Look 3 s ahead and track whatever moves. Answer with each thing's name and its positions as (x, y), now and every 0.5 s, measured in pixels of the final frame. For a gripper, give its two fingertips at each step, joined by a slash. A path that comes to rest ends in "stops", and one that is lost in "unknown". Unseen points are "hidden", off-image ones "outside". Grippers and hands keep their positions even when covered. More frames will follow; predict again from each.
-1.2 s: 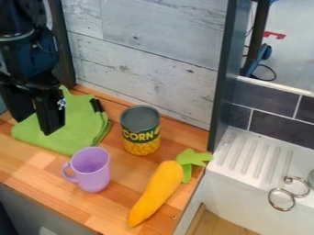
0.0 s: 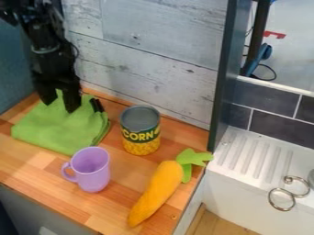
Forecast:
folded green cloth: (64, 122) (65, 122) (53, 131) (22, 155) (16, 152) (21, 152) (22, 152)
black robot gripper: (48, 104)/(71, 112) (59, 117)/(80, 126) (53, 128)/(72, 138) (20, 149)/(38, 160) (11, 147)/(30, 157) (13, 134)/(33, 145) (0, 91)/(20, 103)

